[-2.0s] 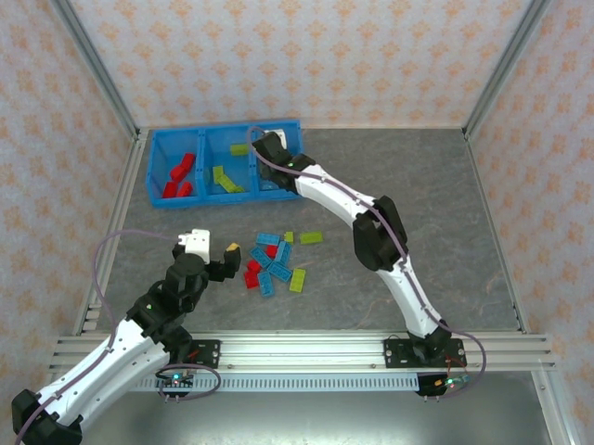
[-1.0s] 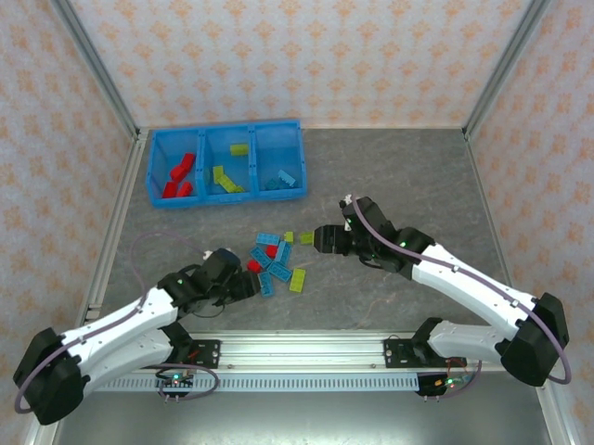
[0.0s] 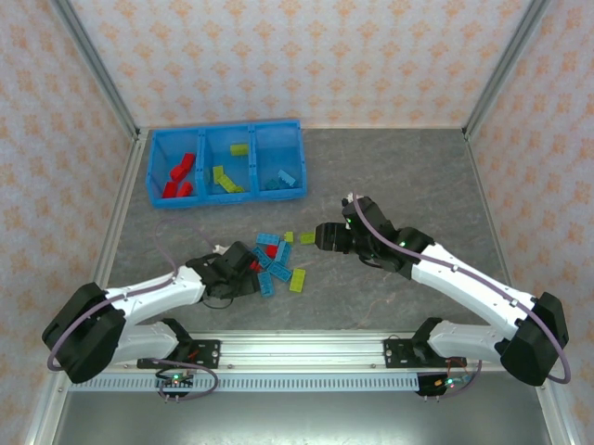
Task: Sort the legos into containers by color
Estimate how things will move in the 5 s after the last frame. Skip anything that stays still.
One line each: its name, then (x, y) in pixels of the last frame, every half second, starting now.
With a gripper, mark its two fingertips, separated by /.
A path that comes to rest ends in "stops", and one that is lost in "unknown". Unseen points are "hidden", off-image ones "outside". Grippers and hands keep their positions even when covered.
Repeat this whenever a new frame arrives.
small green lego brick: (289, 237) (289, 237) (289, 237) (289, 237) (289, 237) hidden (289, 237) hidden hidden hidden (243, 170)
robot's left gripper: (235, 286)/(253, 282) (238, 272)/(245, 270) (201, 206)/(207, 202) (171, 158)/(187, 143) (190, 167)/(210, 151) (237, 233)/(261, 236) (213, 225)/(241, 227) (191, 226)/(228, 223) (163, 233)/(197, 219) (164, 235)/(198, 221) (206, 228)/(240, 228)
robot's right gripper: (320, 233)/(345, 234) (320, 233)/(344, 234) (318, 230)/(342, 231) (321, 232)/(346, 232) (316, 236)/(341, 236) (290, 242)/(313, 242) (283, 234)/(297, 234) (286, 225)/(291, 225) (227, 165)/(231, 163) (217, 167)/(231, 161) (285, 190)/(313, 186)

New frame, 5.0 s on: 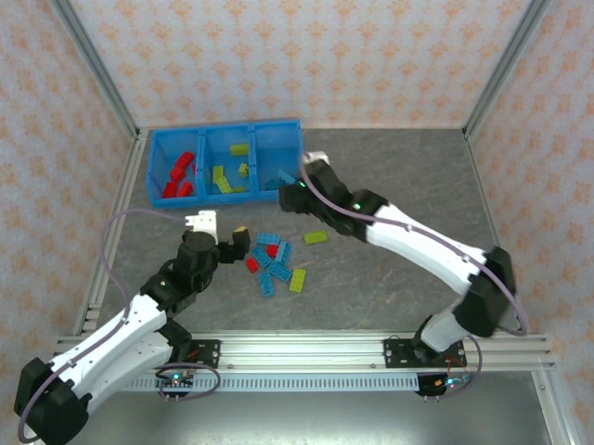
long green lego brick: (315, 237) hidden (314, 238) hidden hidden hidden hidden (227, 165) stops
robot's left gripper: (207, 228)/(241, 228) (231, 228)/(262, 237) (229, 225)/(260, 235) (226, 224)/(257, 233) (188, 230)/(222, 223) (180, 231)/(213, 220) (194, 229)/(229, 225) (230, 244)/(251, 238) (241, 271)/(257, 265) (242, 266)/(247, 263) (189, 200)/(194, 196)
robot's right gripper: (286, 191)/(315, 187) (301, 236)/(333, 233) (302, 239)/(327, 235) (298, 226)/(317, 224) (234, 161)/(254, 158) (214, 163)/(237, 155) (266, 178)/(294, 174) (321, 232)/(349, 233) (321, 228)/(349, 230) (310, 236)/(337, 236) (286, 251)/(311, 250)

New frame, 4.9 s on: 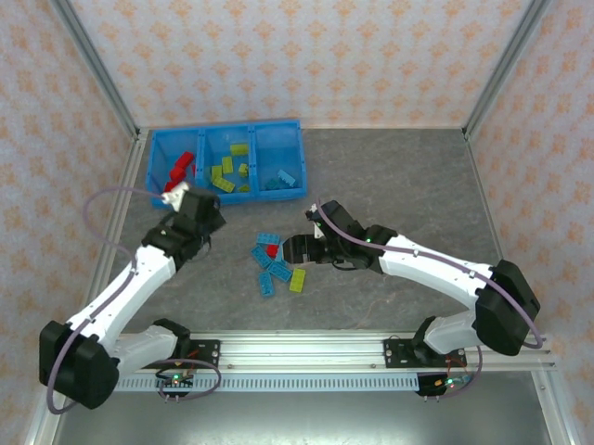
blue lego brick: (283, 252) (283, 252) (283, 252) (283, 252) hidden hidden hidden hidden (276, 156) stops
robot's left gripper: (205, 216)/(211, 213) (170, 164)/(177, 156) (186, 171)/(197, 159) (210, 232)/(228, 226) (206, 224)/(231, 219) (205, 223)/(230, 217) (203, 223)/(228, 217) (201, 223)/(226, 217) (203, 225)/(227, 218) (240, 259)/(259, 251) (251, 263)/(269, 257)
robot's right gripper: (287, 252)/(311, 250) (289, 249)/(314, 248) (294, 250)/(320, 248) (273, 250)/(299, 248) (278, 252)/(295, 255) (290, 251)/(300, 252) (280, 189)/(289, 189) (270, 152)/(288, 150) (290, 188)/(314, 184) (309, 248)/(335, 244) (301, 244)/(328, 242)

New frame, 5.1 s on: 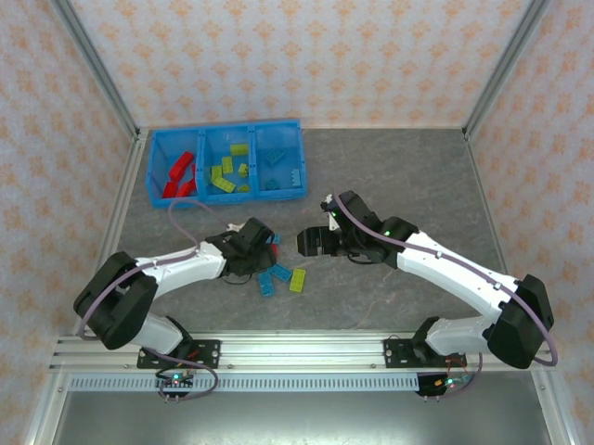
long green lego brick: (297, 280) (297, 280) (297, 280) (297, 280) (297, 280) (297, 280) hidden hidden (239, 168) hidden (232, 172)
robot's left gripper: (251, 263)/(268, 257) (252, 264)/(262, 260) (252, 222)/(261, 220) (271, 154)/(285, 150) (256, 167)/(273, 164) (222, 240)/(251, 243) (216, 243)/(249, 248) (238, 246)/(265, 259) (185, 242)/(220, 242) (181, 245)/(217, 244) (197, 245)/(232, 247)
robot's right gripper: (302, 243)/(328, 242) (300, 246)/(327, 244) (293, 244)/(320, 242) (302, 233)/(330, 233) (305, 238)/(333, 242) (284, 285)/(310, 284) (296, 284)/(306, 284) (297, 253)/(306, 253) (237, 182)/(245, 180) (222, 172)/(236, 167) (251, 184)/(271, 175)

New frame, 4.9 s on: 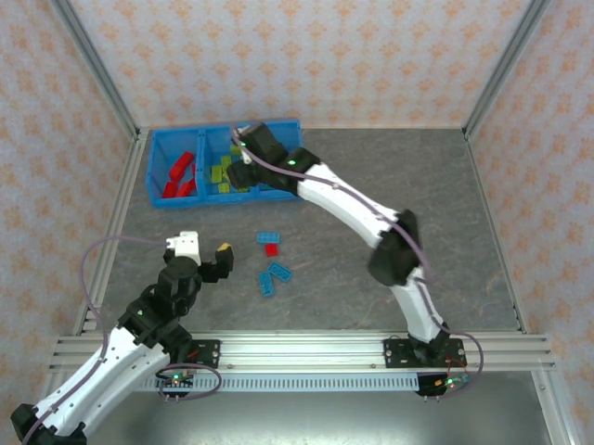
blue lego brick: (267, 238) hidden hidden hidden hidden (269, 169) (268, 161) stops
robot's left gripper: (189, 245)/(225, 245) (199, 246)/(233, 248) (197, 245)/(232, 247) (202, 246)/(236, 249) (230, 244)/(258, 257) (220, 241)/(250, 252) (207, 242)/(240, 248) (227, 237)/(259, 230) (259, 250)/(285, 247) (266, 251)/(274, 251) (218, 202)/(226, 198)
robot's right gripper: (233, 174)/(251, 167) (269, 232)/(297, 217) (258, 244)/(280, 228) (264, 238)/(277, 231) (273, 228)/(281, 225) (263, 152)/(272, 151) (270, 165)/(290, 163) (284, 248)/(310, 242) (290, 263)/(318, 258) (294, 265)/(323, 259) (294, 265)/(323, 260)

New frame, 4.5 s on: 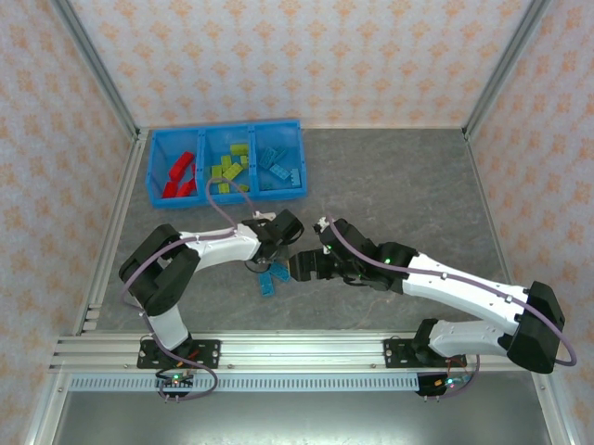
blue lego brick: (279, 271) (279, 271) (279, 271) (279, 271) (279, 271) (282, 272) (289, 248) (282, 172) (265, 172) stops
robot's left gripper: (265, 252)/(274, 251) (220, 203)/(227, 199) (175, 159)/(182, 152) (179, 164)/(192, 153) (250, 227)/(269, 227) (245, 224)/(267, 226) (246, 222)/(270, 226) (252, 220)/(276, 230) (231, 215)/(259, 221) (226, 221)/(257, 220) (251, 271)/(282, 268)
robot's right gripper: (293, 265)/(322, 259) (294, 265)/(323, 260) (295, 264)/(324, 259) (296, 263)/(326, 257) (289, 286)/(313, 276) (282, 280)/(291, 274) (294, 256)/(302, 253) (278, 173)/(286, 172) (267, 149)/(283, 149) (291, 197)/(313, 195) (321, 235)/(348, 232)

